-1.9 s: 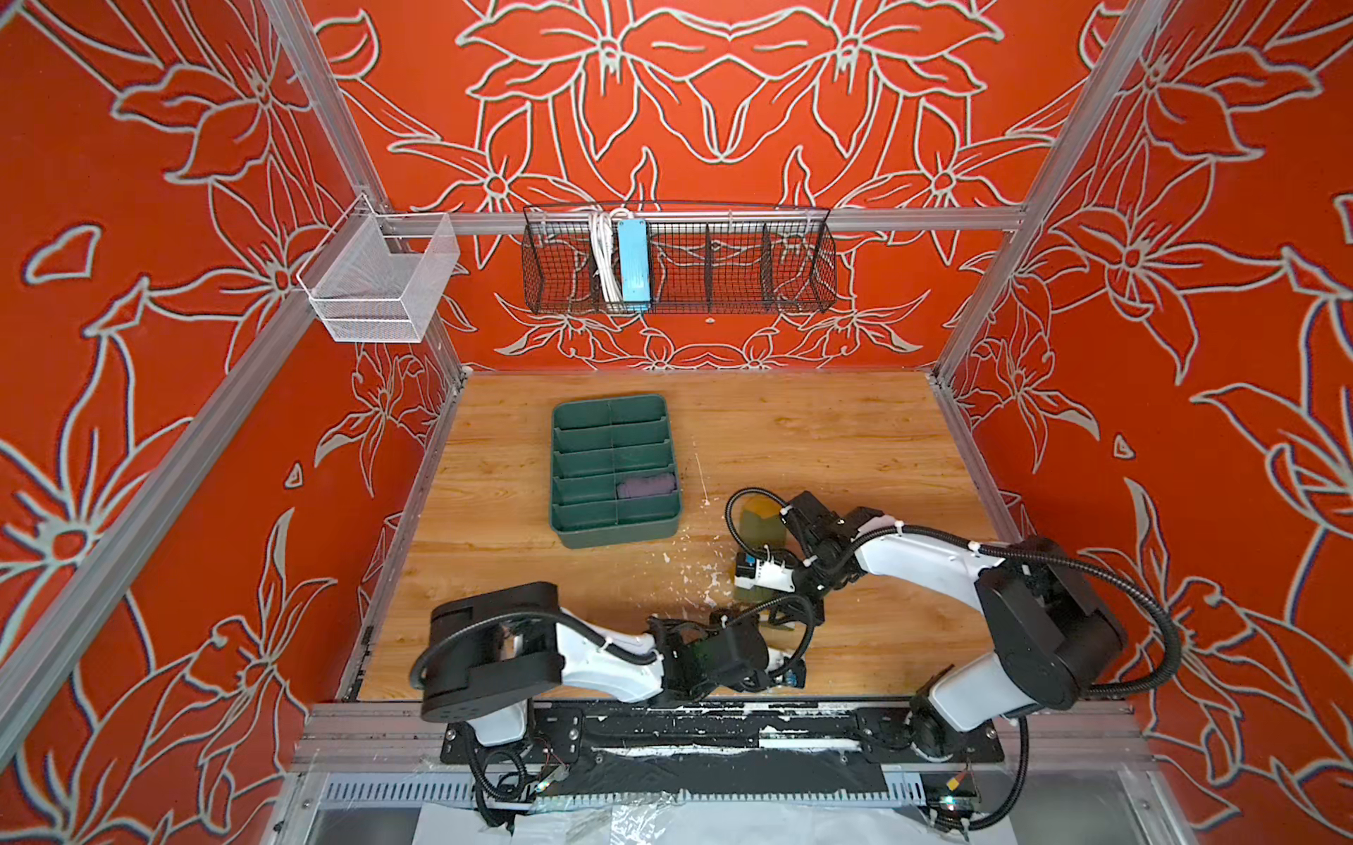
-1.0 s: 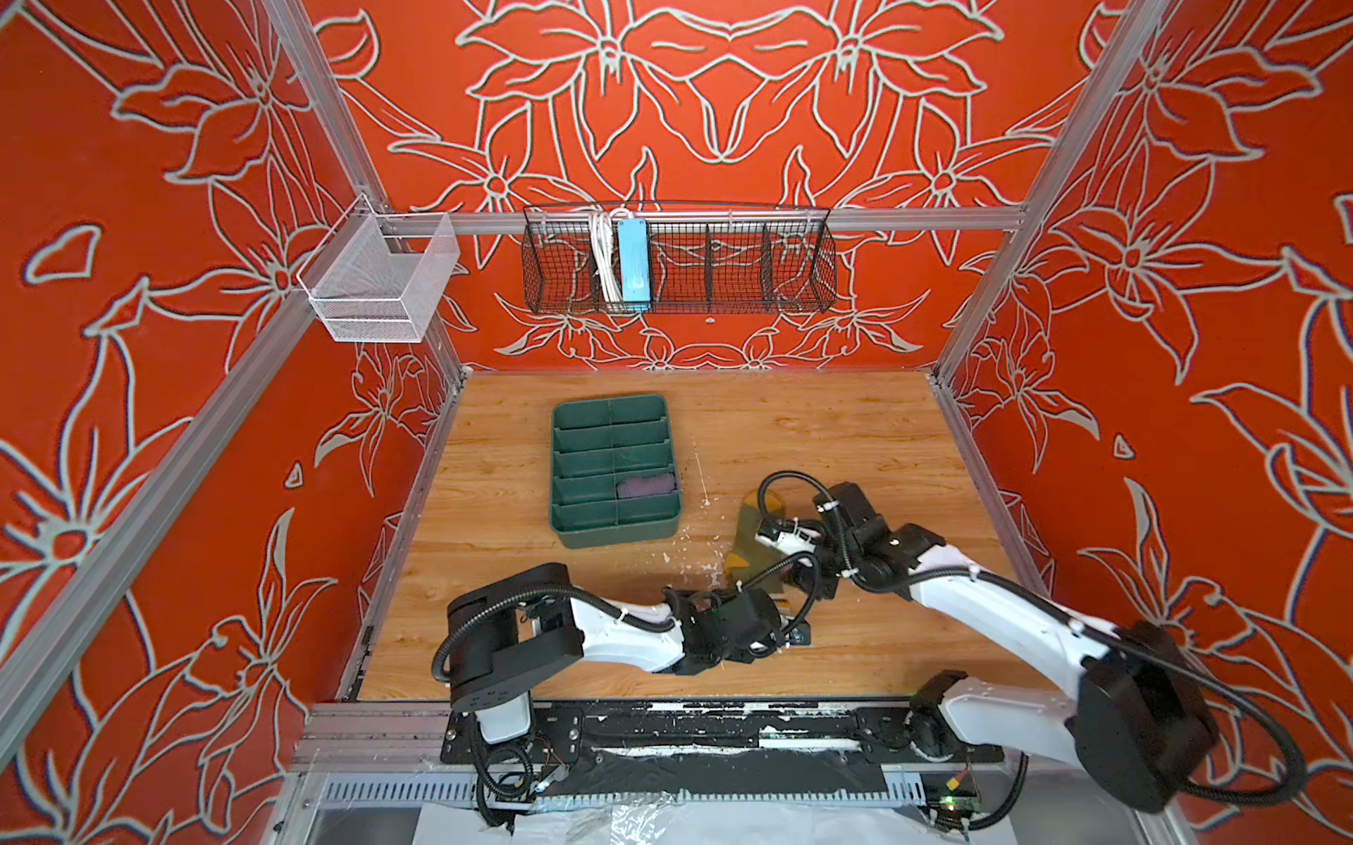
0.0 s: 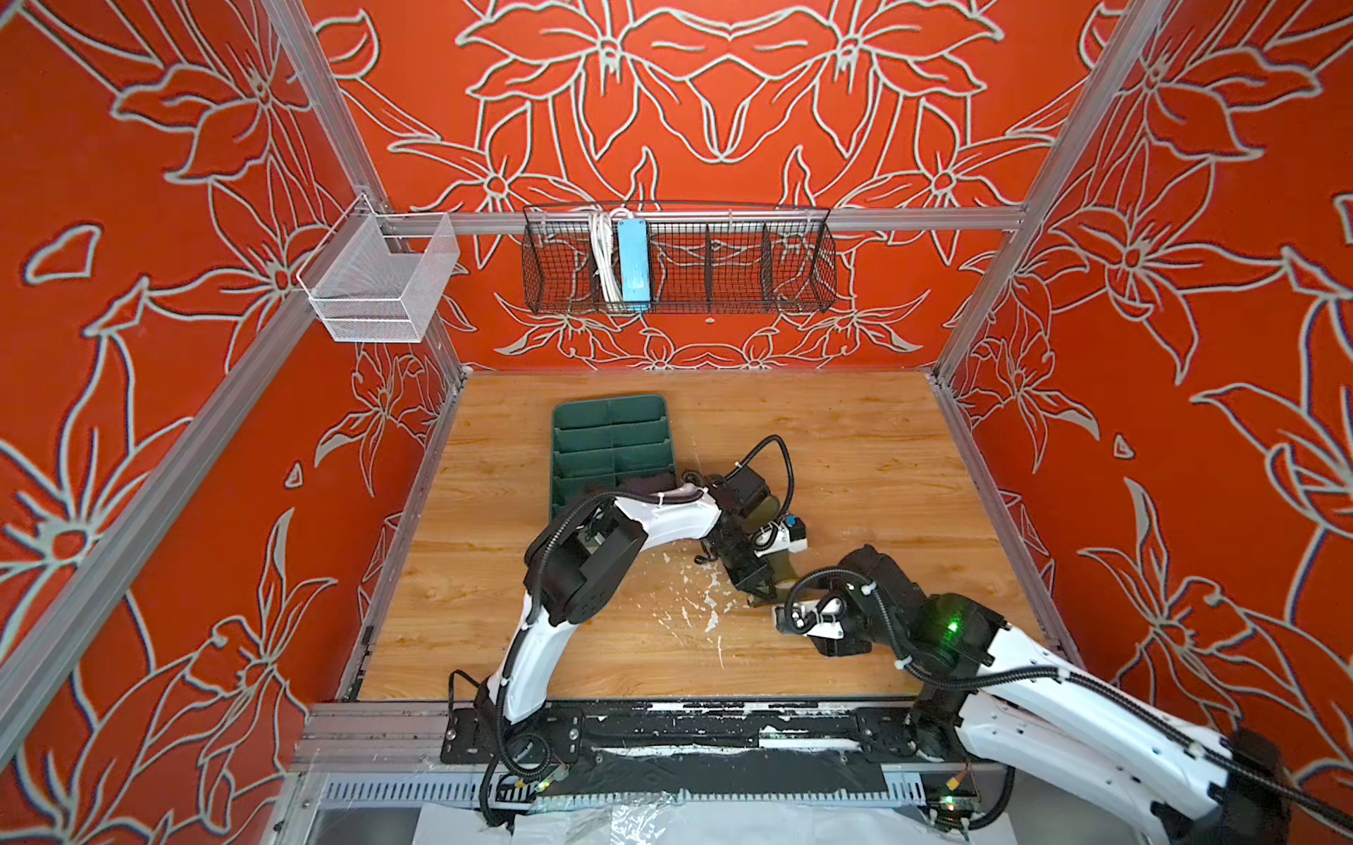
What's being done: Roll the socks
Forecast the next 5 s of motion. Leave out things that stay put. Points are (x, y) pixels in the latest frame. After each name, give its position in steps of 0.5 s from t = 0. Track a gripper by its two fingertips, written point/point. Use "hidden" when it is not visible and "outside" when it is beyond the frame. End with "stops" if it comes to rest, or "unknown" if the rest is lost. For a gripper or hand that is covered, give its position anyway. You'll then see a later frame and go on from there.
left gripper: (757, 589)/(767, 598) (755, 588)/(766, 596) (734, 563)/(748, 571) (708, 532)/(726, 540) (686, 534)/(704, 543) (703, 586)/(723, 597) (726, 615)/(745, 623) (738, 614)/(758, 622) (745, 603)/(763, 612) stops
right gripper: (803, 634)/(812, 615) (775, 623)/(782, 607) (770, 624)/(776, 609) (768, 628)/(775, 613) (761, 626)/(769, 613) (758, 618)/(767, 606) (760, 613)/(769, 601) (767, 603)/(775, 589) (782, 579)/(790, 562) (780, 607)/(788, 589) (778, 635)/(787, 616)

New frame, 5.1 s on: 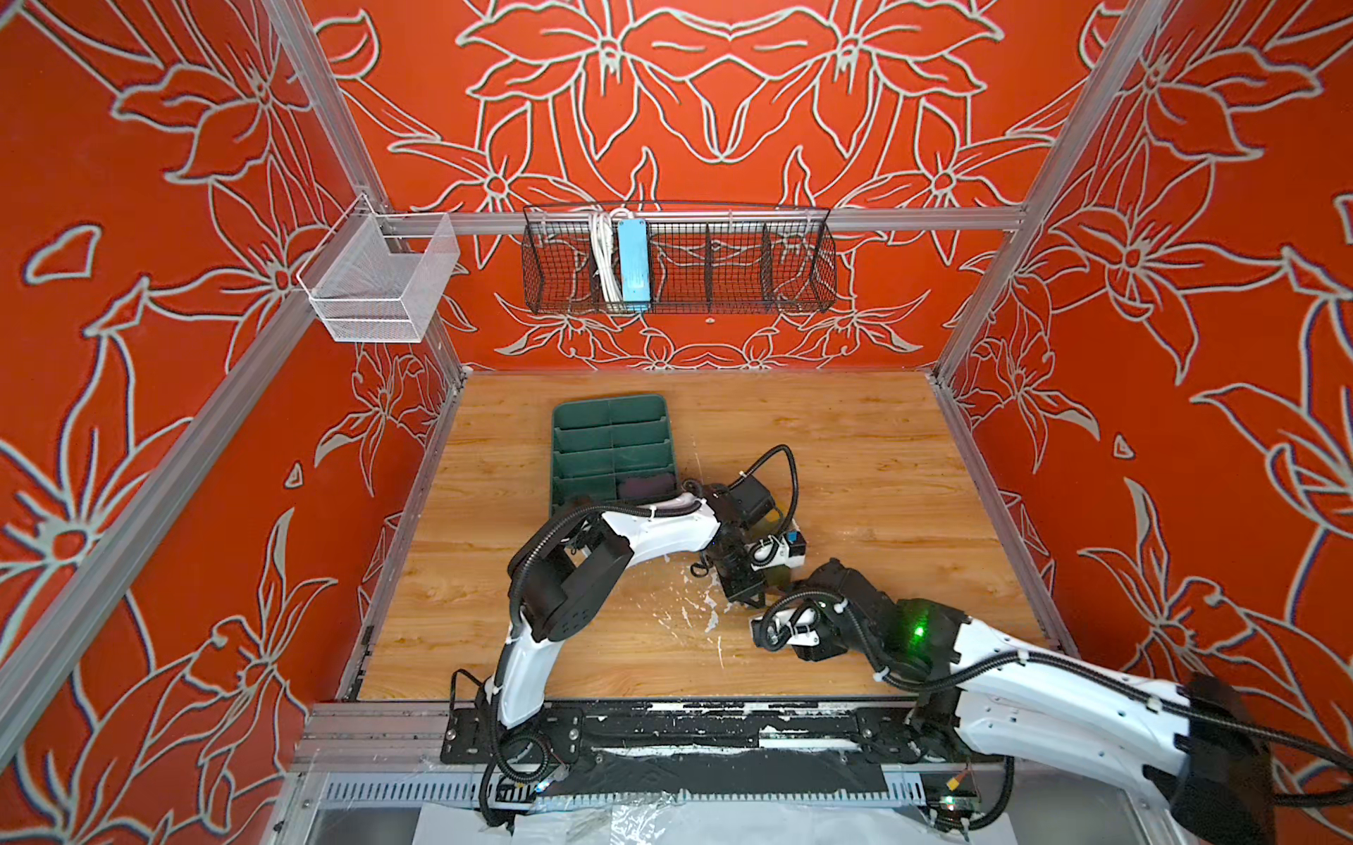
left gripper: (748, 598)/(761, 606) (746, 596)/(759, 604) (734, 602)/(746, 611) (697, 576)/(714, 584) (692, 569)/(711, 579) (719, 619)/(738, 634) (734, 620)/(753, 628) (746, 613)/(765, 621) (748, 607)/(767, 615) (739, 599)/(755, 608) (736, 588)/(751, 596)
right gripper: (778, 640)/(786, 621) (755, 627)/(763, 613) (755, 627)/(763, 613) (764, 623)/(772, 609) (765, 620)/(773, 607) (763, 613)/(772, 600) (763, 612)/(772, 600) (763, 611)/(772, 598) (783, 570)/(794, 554) (841, 509)/(862, 500) (808, 591)/(824, 562)

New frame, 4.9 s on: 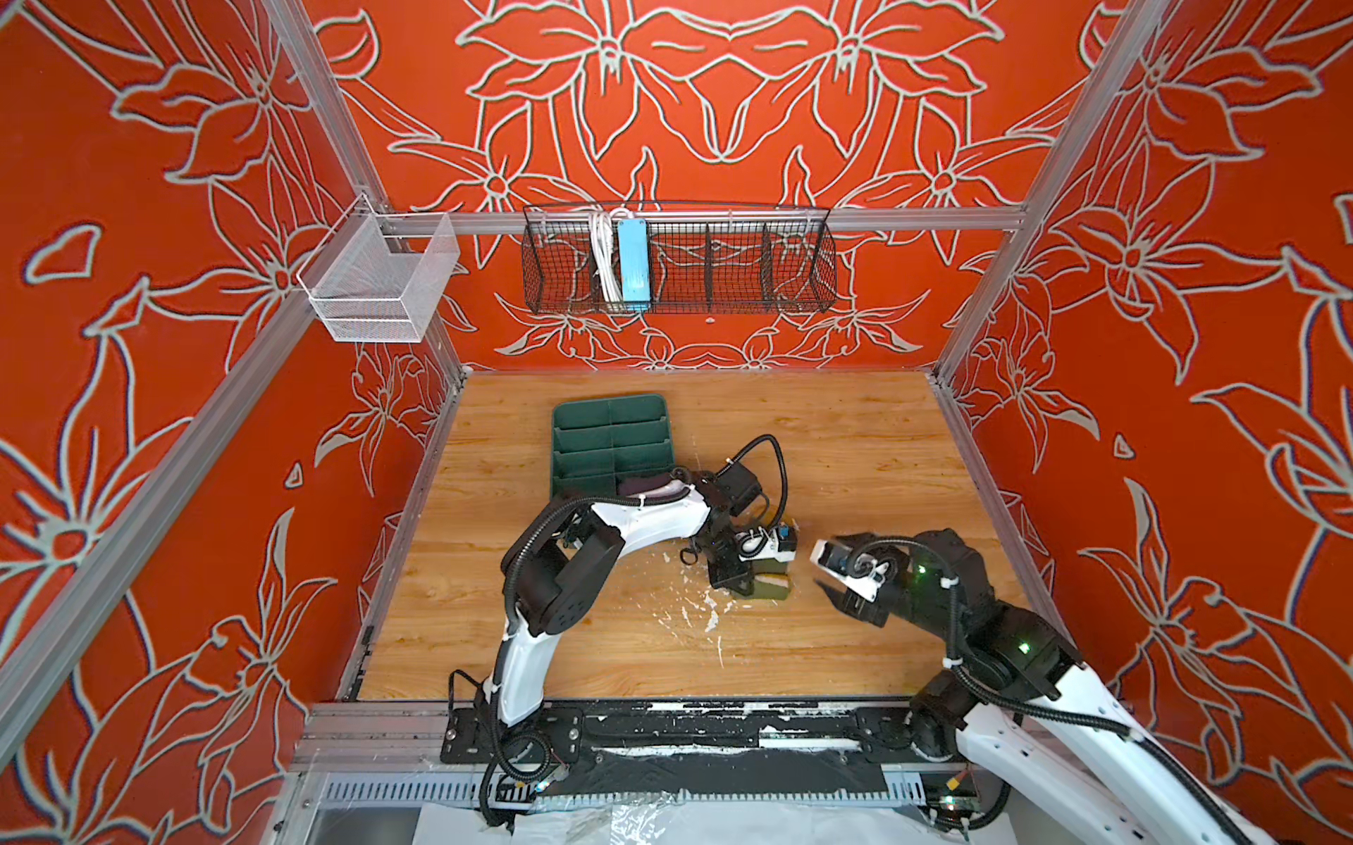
olive and yellow socks: (769, 560) (769, 560) hidden (757, 594) (758, 591) (762, 589) (767, 589) (774, 596) hidden (786, 589) (786, 589)
left gripper: (738, 587)/(753, 596) (730, 589)/(744, 597) (723, 591)/(736, 599) (710, 560)/(725, 570) (697, 578)/(709, 595) (717, 613)/(729, 631) (750, 618)/(769, 630) (762, 612)/(779, 623) (760, 612)/(775, 621) (767, 602)/(780, 611) (765, 598)/(778, 606)
right gripper: (816, 585)/(833, 553) (777, 615)/(788, 596) (756, 626)/(764, 611) (755, 632)/(764, 617) (759, 631)/(768, 617) (765, 621)/(774, 609) (773, 610)/(781, 597) (779, 600)/(787, 585) (841, 513)/(861, 507) (843, 534)/(863, 513) (799, 640)/(808, 619)

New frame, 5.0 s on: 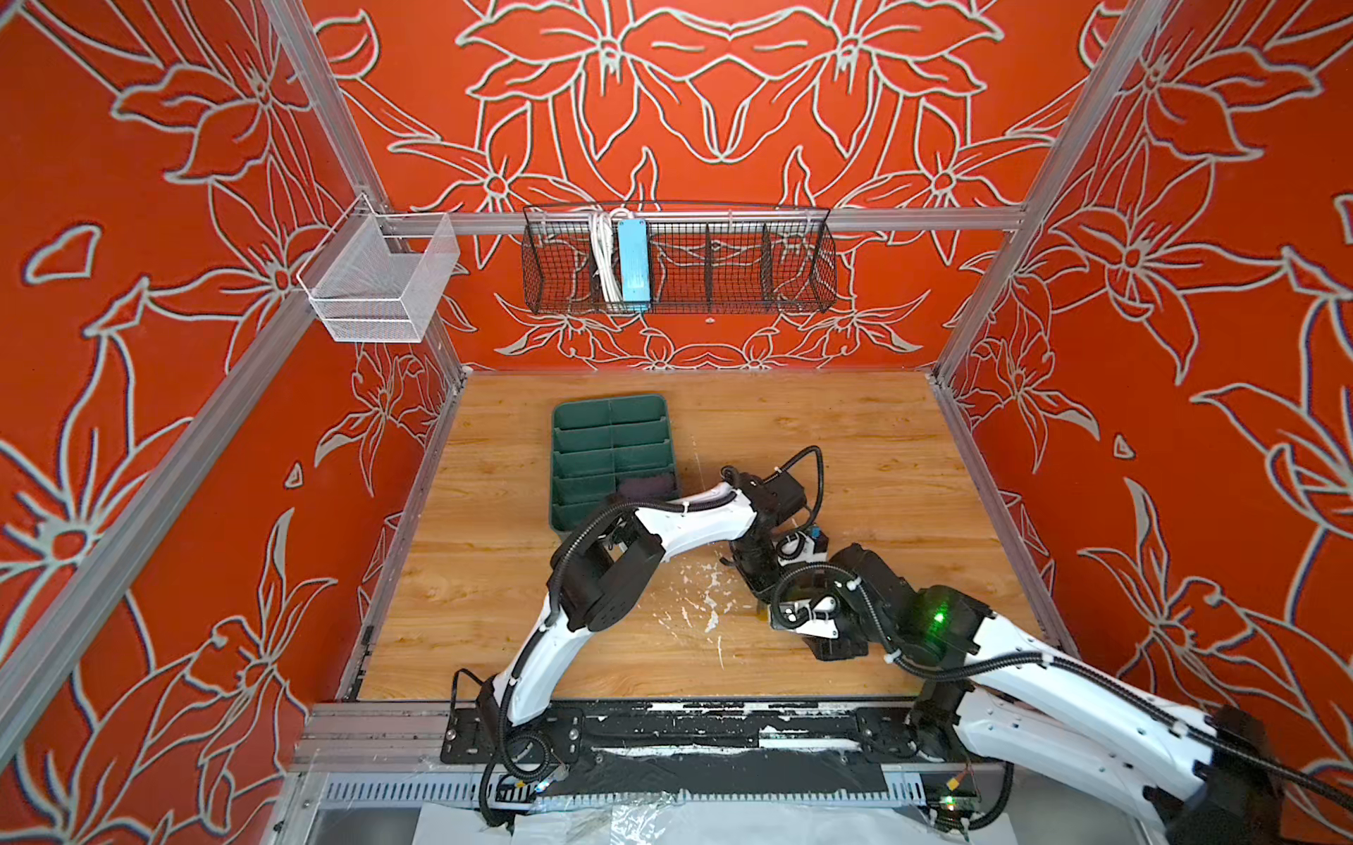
olive and yellow socks: (786, 589) hidden hidden (774, 598) (759, 619) (759, 619) (762, 616) (763, 604) (765, 596) (776, 606) (776, 605)
left gripper: (765, 598)/(778, 606) (761, 594)/(774, 602) (748, 589)/(761, 598) (712, 558)/(727, 566) (681, 560)/(700, 570) (716, 620)/(728, 643) (748, 623)/(764, 637) (756, 615)/(773, 625) stops
right gripper: (799, 640)/(808, 619) (776, 627)/(784, 613) (769, 627)/(778, 613) (772, 634)/(780, 619) (763, 640)/(772, 627) (765, 635)/(773, 624) (769, 620)/(777, 608) (776, 601)/(784, 587) (797, 570)/(808, 557) (873, 493)/(894, 489) (843, 567)/(860, 545)

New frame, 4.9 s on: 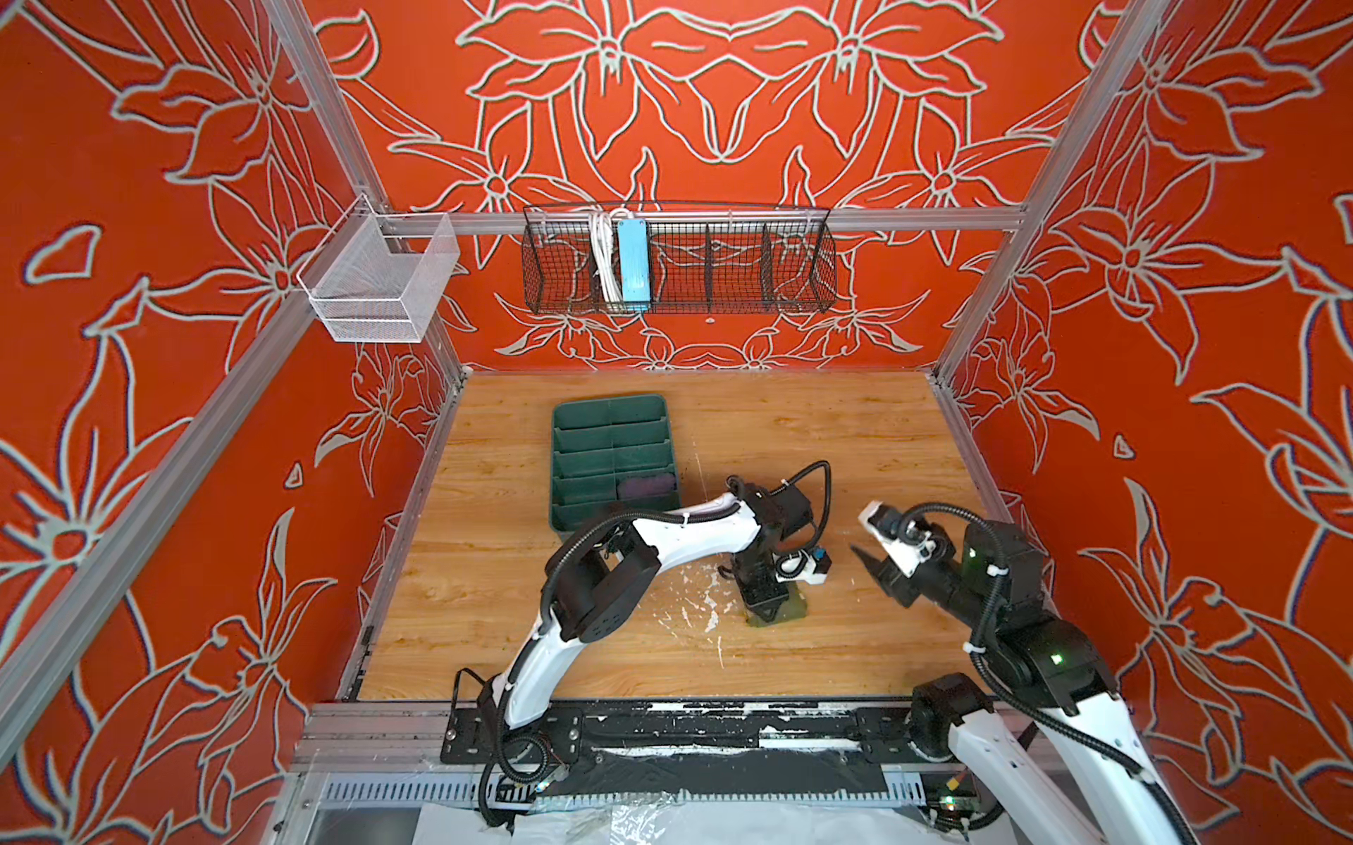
olive and yellow socks: (776, 604) (776, 611) (776, 615) (772, 613) (763, 609) (756, 615) (751, 611) (751, 593) stops
left gripper: (761, 613)/(774, 621) (765, 617)/(778, 625) (761, 613)/(774, 621) (754, 611)/(767, 619) (744, 609)/(757, 617) (678, 532)/(694, 542) (667, 532)/(686, 539) (706, 591)/(725, 604) (732, 605)/(751, 616) (746, 591)/(765, 600) (752, 586)/(770, 596)
right gripper: (850, 547)/(869, 526) (816, 646)/(827, 623) (784, 638)/(793, 621) (777, 634)/(786, 619) (769, 634)/(778, 619) (766, 634)/(774, 621) (762, 625)/(770, 613) (764, 603)/(774, 593) (768, 589)/(778, 580) stops

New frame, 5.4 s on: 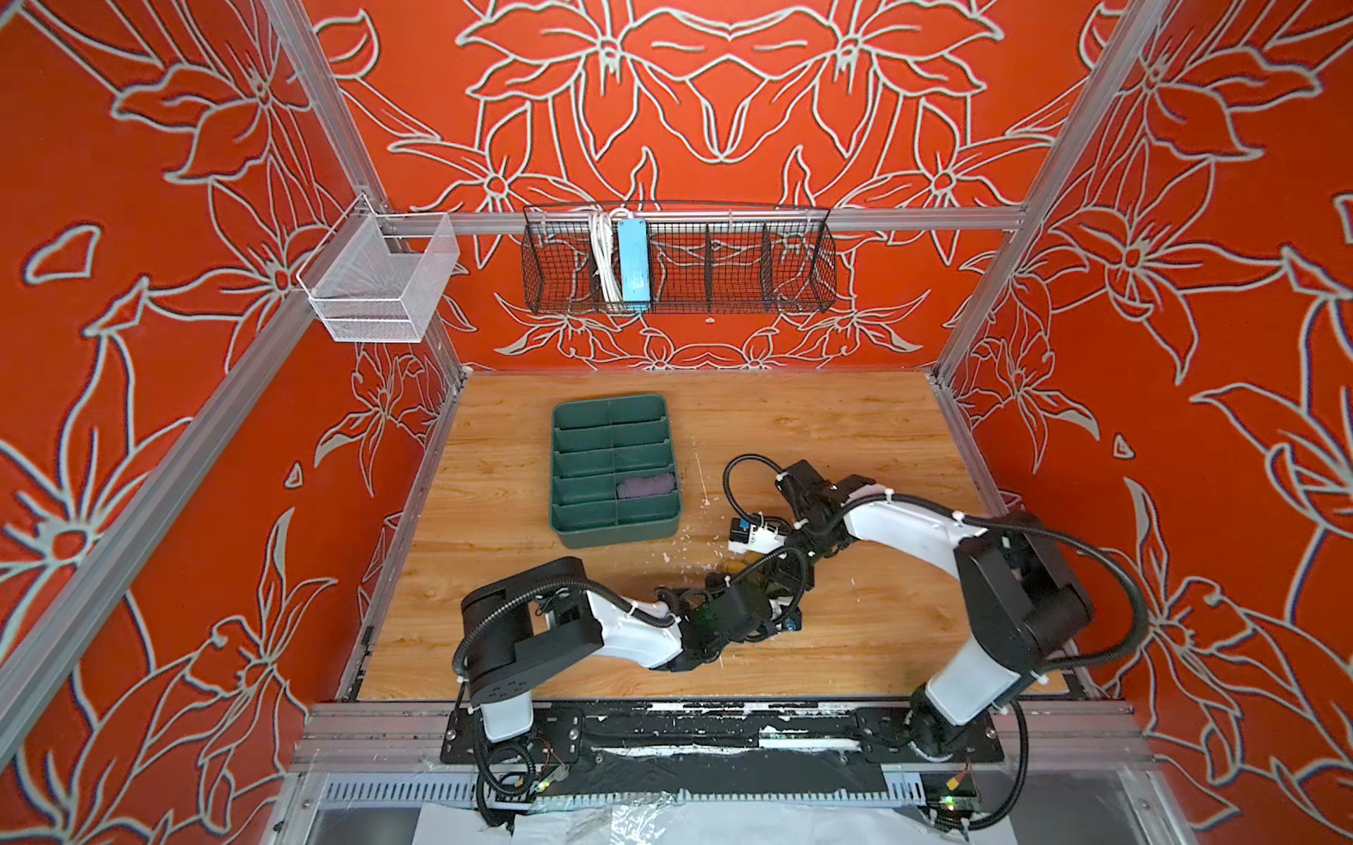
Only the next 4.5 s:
left gripper: (755, 585)/(772, 596) (750, 595)/(765, 604) (753, 594)/(767, 603) (751, 592)/(764, 601) (748, 591)/(760, 599) (742, 593)/(756, 601) (712, 558)/(729, 566) (711, 578)/(722, 597) (737, 589)/(751, 606) (760, 588)/(778, 600)
right gripper: (772, 579)/(782, 568) (811, 499)/(829, 490) (832, 505)/(855, 491) (804, 573)/(820, 557) (776, 616)/(786, 600) (769, 612)/(778, 597) (766, 613)/(774, 598) (761, 608)/(771, 596) (760, 597)/(771, 587) (762, 589)/(773, 578)

